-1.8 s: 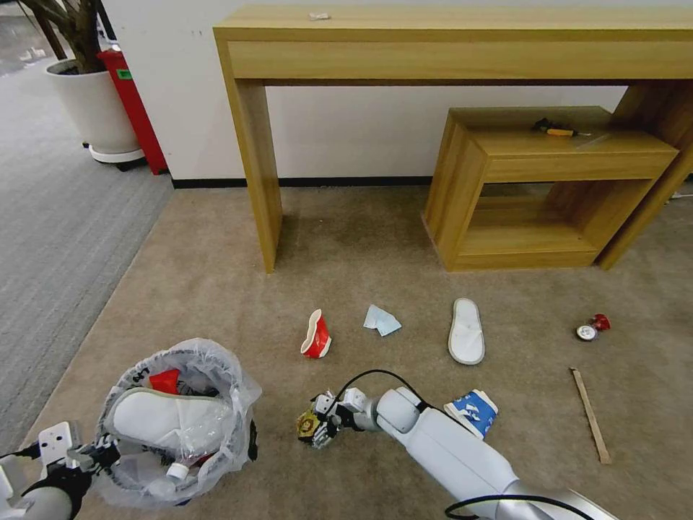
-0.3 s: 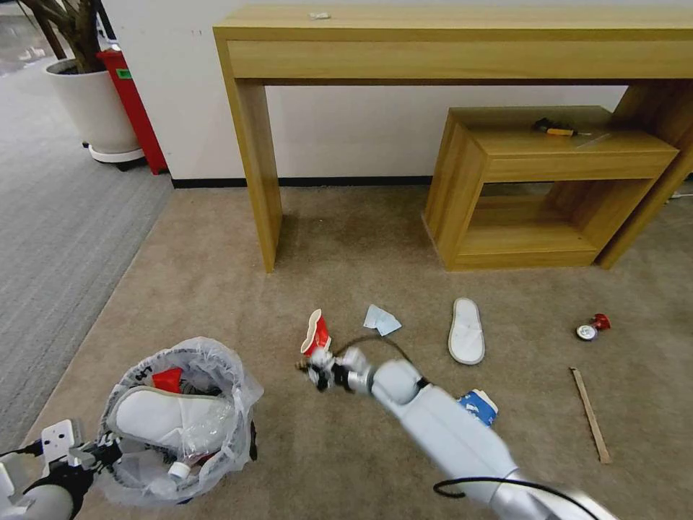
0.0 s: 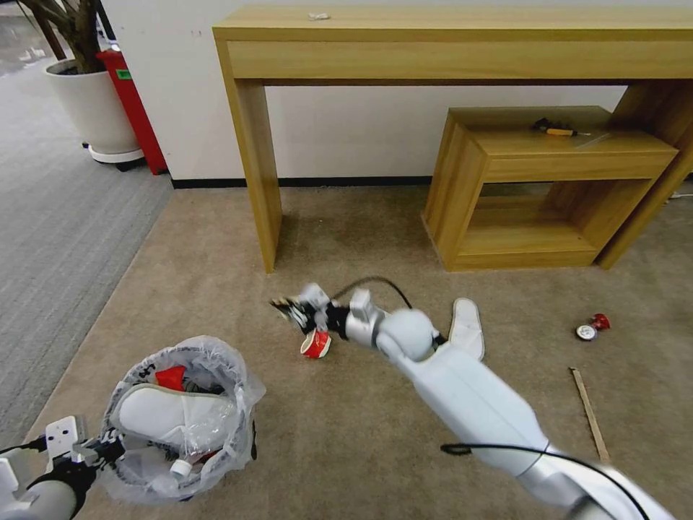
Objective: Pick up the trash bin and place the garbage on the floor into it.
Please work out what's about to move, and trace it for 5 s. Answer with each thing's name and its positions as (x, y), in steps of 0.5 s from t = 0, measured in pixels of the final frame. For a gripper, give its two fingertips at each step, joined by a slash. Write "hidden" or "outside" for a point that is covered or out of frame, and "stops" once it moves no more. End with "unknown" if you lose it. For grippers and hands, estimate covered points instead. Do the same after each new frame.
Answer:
crumpled gold wrapper: (284, 307) (167, 374) (202, 399) (216, 384) (213, 385) (214, 389) stops
crushed red paper cup: (316, 336) (316, 336) (316, 336) (316, 336) (316, 336) (316, 338) (316, 346) (317, 360) (346, 376) (361, 382) (360, 382)
crushed blue paper cup: hidden hidden hidden hidden (472, 415) (473, 417) (476, 430) (482, 449) hidden (544, 479) (544, 479)
light blue face mask: hidden (381, 321) (381, 321) (381, 321) (381, 321) (381, 322) (383, 330) (386, 342) (415, 356) (429, 361) (429, 361)
white slipper: (467, 331) (467, 331) (467, 331) (467, 331) (467, 331) (467, 333) (471, 341) (477, 353) (510, 369) (526, 376) (526, 376)
robot's left gripper: (128, 423)/(128, 423) (142, 417)/(142, 417) (142, 416)/(142, 416) (140, 416)/(140, 416) (135, 421)/(136, 421) (136, 425)/(136, 425) (135, 425)/(135, 425) (138, 424)/(138, 424) (137, 425)/(138, 425) stops
robot's right gripper: (274, 305)/(274, 306) (156, 376)/(156, 376) (168, 374)/(159, 401) (191, 322)/(165, 374) (398, 299)/(363, 321) (448, 306)/(411, 322) (436, 304)/(398, 320) (432, 307)/(395, 323) (422, 313)/(386, 329) (415, 361)/(378, 370) (381, 387)/(345, 390)

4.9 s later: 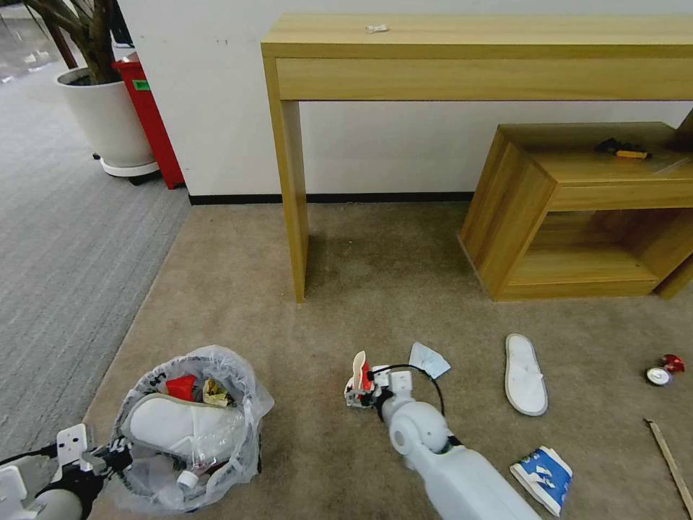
trash bin with plastic liner: (187, 429) (188, 428) (190, 425) (201, 418) (214, 409) (215, 407) (214, 407) (214, 409) (216, 414) (220, 417) (221, 419)
crumpled gold wrapper: (215, 394) (215, 392) (217, 389) (227, 382) (241, 377) hidden hidden hidden hidden hidden hidden
crushed red paper cup: (361, 382) (359, 382) (359, 368) (337, 305) (240, 314) (200, 370) (217, 388) (227, 391) (230, 397) (233, 400) (237, 402)
robot's left gripper: (137, 430)/(138, 430) (137, 430)/(138, 430) (139, 426)/(139, 425) (147, 418)/(148, 418) (170, 397)/(170, 397) (168, 398)/(168, 398) (169, 398)/(170, 398) (167, 401)/(167, 401) (167, 409)/(168, 408) (170, 411)/(170, 411) (173, 411)/(173, 411)
robot's right gripper: (385, 384)/(349, 388) (367, 382)/(344, 385) (364, 374)/(359, 375) (356, 302)/(356, 302) (220, 296)/(220, 296) (205, 367)/(205, 367) (216, 381)/(211, 387) (222, 350)/(194, 378) (314, 283)/(274, 307) (427, 324)/(387, 338) (463, 336)/(422, 348)

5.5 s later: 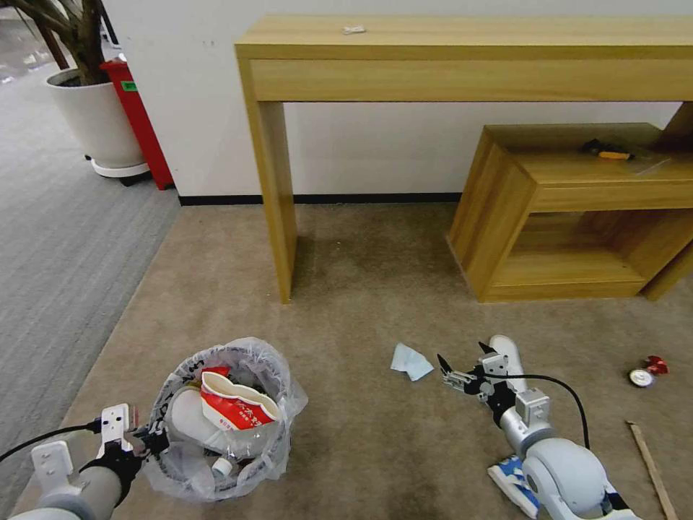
trash bin with plastic liner: (222, 419) (226, 421) (229, 422) (231, 421) (232, 420) (234, 419) (236, 418) (239, 417) (243, 416) (250, 411) (251, 409)
crushed red paper cup: (238, 403) (241, 405) (243, 405) (245, 405) (247, 403) (249, 401) (251, 401) (253, 400) (257, 399) (263, 393) (262, 392)
crushed blue paper cup: (520, 482) (482, 481) (482, 481) (481, 481) (478, 480) (476, 479) (474, 472) (478, 459) (468, 381) (338, 308) (302, 336)
light blue face mask: (410, 362) (380, 363) (380, 363) (380, 363) (380, 363) (380, 363) (380, 363) (380, 363) (380, 363) (380, 363) hidden
white slipper: (507, 377) (474, 377) stops
robot's left gripper: (174, 413)/(175, 413) (177, 414)/(177, 414) (179, 415)/(179, 415) (181, 413)/(182, 413) (184, 411)/(184, 411) (184, 410)/(184, 410) (187, 408)/(187, 408) (190, 408)/(190, 408) (194, 405)/(194, 405) (204, 396)/(204, 396) (203, 389)/(203, 389)
robot's right gripper: (481, 346)/(439, 357) (493, 377)/(454, 394) (536, 450)/(497, 466) (513, 459)/(480, 473) (496, 465)/(476, 474) (489, 469)/(476, 474) (488, 457)/(478, 461) (492, 446)/(486, 449) (481, 357)/(475, 361) (345, 282)/(340, 288) (262, 345)/(259, 353)

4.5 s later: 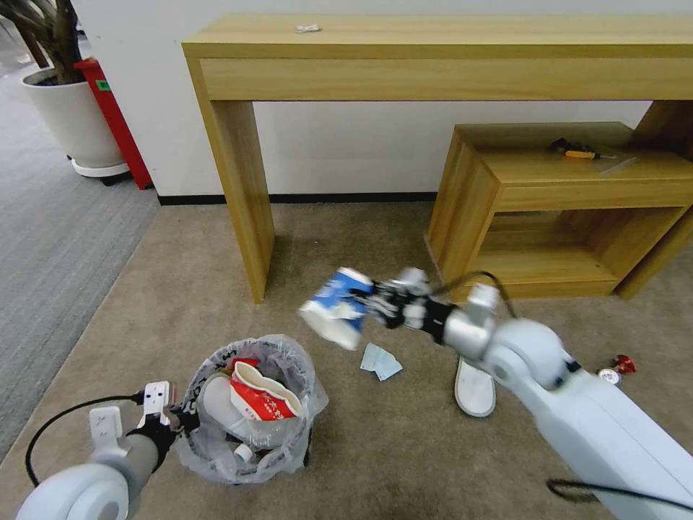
trash bin with plastic liner: (250, 411) (251, 409) (252, 407) (252, 403) (244, 399) (245, 396) (243, 397) (233, 404) stops
crushed red paper cup: (263, 393) (262, 392) (261, 390) (263, 387) (254, 381) (255, 375) (254, 372) (244, 376) (236, 379) (239, 379) (241, 377)
crushed blue paper cup: (338, 308) (302, 336) (266, 365) (250, 379) (255, 371) (254, 369) (255, 381) (252, 402) stops
robot's left gripper: (204, 396)/(204, 396) (203, 389)/(203, 389) (212, 387)/(212, 387) (208, 387)/(208, 387) (200, 384)/(200, 384) (207, 385)/(207, 385) (199, 386)/(199, 386) (185, 390)/(186, 390) (179, 396)/(180, 396) (183, 396)/(183, 395) (185, 393)/(185, 393)
robot's right gripper: (345, 282)/(340, 288) (262, 345)/(259, 353) (246, 362)/(243, 370) (253, 340)/(241, 365) (275, 313)/(248, 357) (276, 320)/(250, 360) (288, 308)/(260, 349) (367, 287)/(335, 311) (399, 329)/(370, 343) (388, 351)/(359, 360) (387, 361)/(366, 366)

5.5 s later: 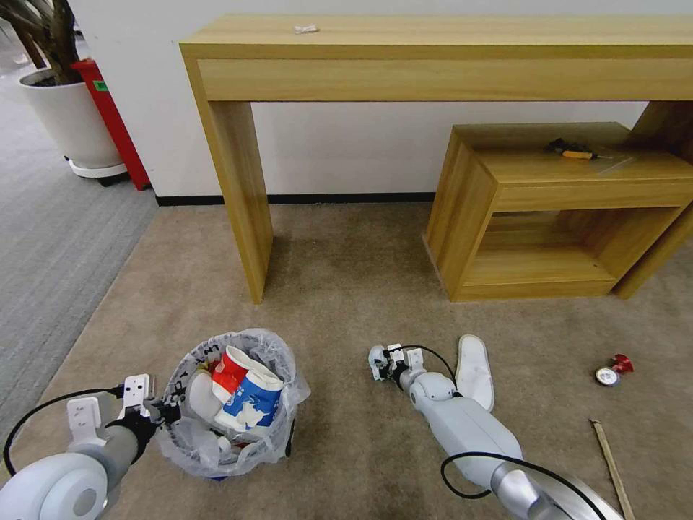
trash bin with plastic liner: (230, 404) (233, 405) (238, 404) (238, 403) (237, 403) (238, 403) (240, 406) (245, 416) (249, 425) stops
crushed red paper cup: (243, 375) (246, 375) (252, 375) (252, 374) (251, 374) (251, 373) (252, 375) (255, 382) (258, 389) stops
crushed blue paper cup: (251, 401) (254, 402) (259, 401) (258, 402) (258, 402) (259, 404) (261, 404) (266, 412) (270, 420) stops
light blue face mask: (378, 362) (368, 306) (273, 320) (217, 380) (222, 383) (228, 414) (231, 417) (234, 427) (236, 437) stops
white slipper: (474, 377) (474, 377) (474, 377) (474, 377) (474, 377) (474, 377) (474, 377) (440, 378) (408, 378) (400, 377) (400, 375)
robot's left gripper: (186, 391)/(186, 391) (188, 390)/(188, 390) (196, 385)/(196, 385) (199, 387)/(199, 387) (197, 385)/(198, 385) (194, 386)/(194, 386) (195, 391)/(195, 391) (199, 398)/(199, 398) (201, 407)/(201, 407) stops
robot's right gripper: (382, 361)/(376, 363) (379, 314)/(379, 314) (274, 301)/(274, 301) (191, 390)/(191, 390) (229, 359)/(213, 383) (255, 325)/(220, 368) (385, 295)/(347, 316) (454, 319)/(414, 334) (452, 343)/(414, 351) (427, 378)/(393, 379) (411, 384)/(392, 383)

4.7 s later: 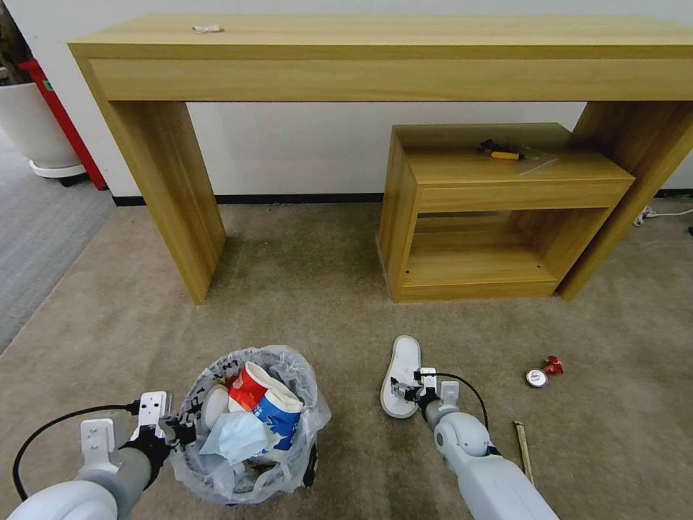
trash bin with plastic liner: (249, 426) (248, 424) (248, 422) (248, 421) (249, 413) (252, 411) (252, 408) (251, 406) (248, 405) (244, 405) (246, 412)
crushed red paper cup: (259, 389) (258, 389) (258, 387) (259, 386) (260, 381) (263, 380) (266, 377) (270, 374) (268, 373) (264, 373) (266, 378)
crushed blue paper cup: (272, 419) (270, 418) (270, 416) (271, 416) (272, 410) (274, 408) (275, 406) (275, 403) (272, 403) (269, 403) (271, 409)
light blue face mask: (237, 437) (236, 434) (236, 431) (237, 430) (238, 424) (241, 423) (243, 421) (244, 420) (240, 421) (235, 424) (236, 430)
white slipper: (402, 377) (398, 374) (400, 365) (384, 330) (308, 291) (242, 344) (217, 365) (220, 366) (216, 366) (209, 366) (213, 373)
robot's left gripper: (202, 407)/(202, 407) (201, 405)/(202, 405) (202, 403)/(202, 403) (203, 402)/(203, 402) (205, 394)/(205, 394) (213, 392)/(213, 392) (214, 390)/(214, 390) (212, 388)/(212, 388) (207, 386)/(207, 386) (199, 388)/(199, 388) (202, 391)/(202, 391)
robot's right gripper: (423, 380)/(392, 379) (407, 384)/(395, 383) (405, 377)/(405, 377) (396, 323)/(396, 323) (309, 295)/(308, 296) (231, 360)/(231, 360) (229, 368)/(229, 368) (242, 362)/(239, 368) (242, 343)/(223, 377) (327, 300)/(290, 334) (466, 334)/(423, 354)

